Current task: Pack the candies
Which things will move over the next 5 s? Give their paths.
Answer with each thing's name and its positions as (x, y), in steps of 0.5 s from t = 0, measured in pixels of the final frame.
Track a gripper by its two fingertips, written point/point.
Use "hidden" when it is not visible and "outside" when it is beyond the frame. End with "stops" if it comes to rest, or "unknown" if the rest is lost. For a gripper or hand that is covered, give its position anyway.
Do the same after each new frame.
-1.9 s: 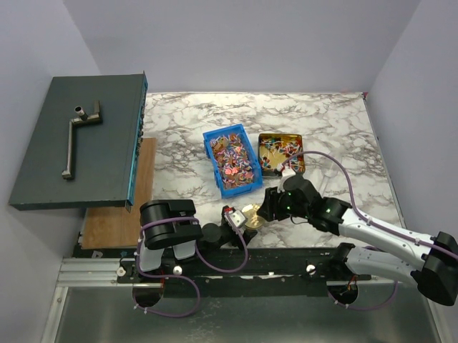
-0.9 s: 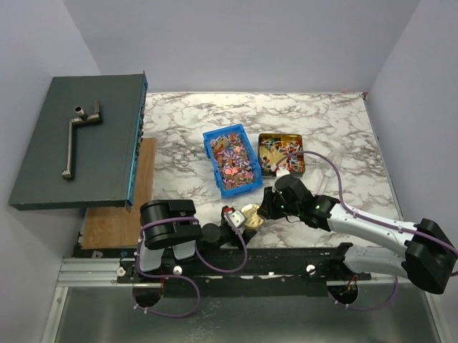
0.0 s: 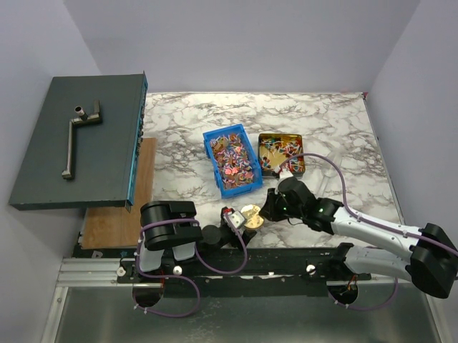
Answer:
gold-lidded jar: (252, 217) (251, 217) (251, 215) (251, 215) (251, 215) (251, 215) (252, 217) (254, 220) (253, 221) (249, 209) (249, 205)
robot's left gripper: (243, 216)/(255, 230) (242, 216)/(255, 230) (241, 214)/(255, 228) (241, 214)/(255, 228) (242, 214)/(255, 228) (242, 215)/(255, 228) (243, 215)/(256, 230) (246, 218)/(258, 233) (246, 219)/(258, 233) (239, 207)/(254, 218) (239, 205)/(254, 216)
robot's right gripper: (260, 214)/(262, 213) (260, 222)/(261, 222) (257, 237)/(262, 236) (256, 206)/(263, 204) (252, 200)/(257, 198) (252, 204)/(254, 203) (256, 206)/(257, 206) (259, 210)/(259, 210) (260, 211)/(260, 211) (268, 238)/(269, 238) (266, 227)/(266, 227)

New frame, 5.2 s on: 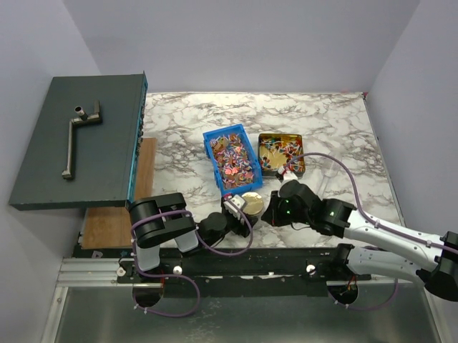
gold-lidded jar: (251, 205) (256, 210) (259, 211) (261, 212) (261, 212) (261, 212) (261, 213) (262, 214) (262, 213) (257, 205) (255, 206)
robot's left gripper: (243, 207)/(257, 219) (248, 211)/(261, 224) (250, 211)/(262, 226) (252, 212)/(264, 226) (252, 212)/(264, 226) (252, 212)/(264, 226) (252, 212)/(264, 226) (253, 213)/(265, 227) (254, 213)/(266, 227) (246, 206)/(259, 217) (240, 206)/(258, 220)
robot's right gripper: (262, 217)/(262, 217) (254, 208)/(254, 208) (247, 214)/(247, 214) (253, 207)/(253, 207) (268, 190)/(274, 190) (268, 197)/(272, 197) (265, 200)/(267, 199) (269, 203)/(270, 203) (274, 209)/(274, 209) (278, 224)/(279, 224) (275, 212)/(278, 213)

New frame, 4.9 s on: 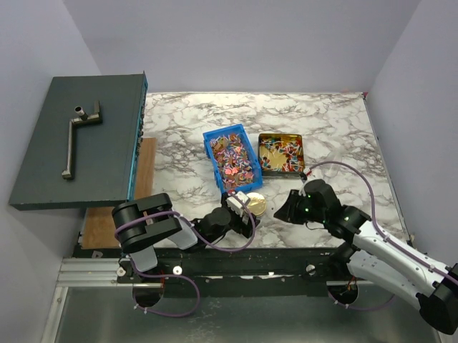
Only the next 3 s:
robot's left gripper: (241, 205)/(259, 219) (236, 210)/(254, 225) (232, 214)/(249, 230) (236, 200)/(255, 217) (222, 189)/(244, 204) (195, 174)/(220, 187) (182, 174)/(206, 187)
robot's right gripper: (275, 215)/(277, 215) (274, 207)/(278, 208) (271, 199)/(279, 199) (265, 187)/(285, 186) (269, 169)/(292, 172) (280, 160)/(304, 164) (287, 162)/(310, 163)

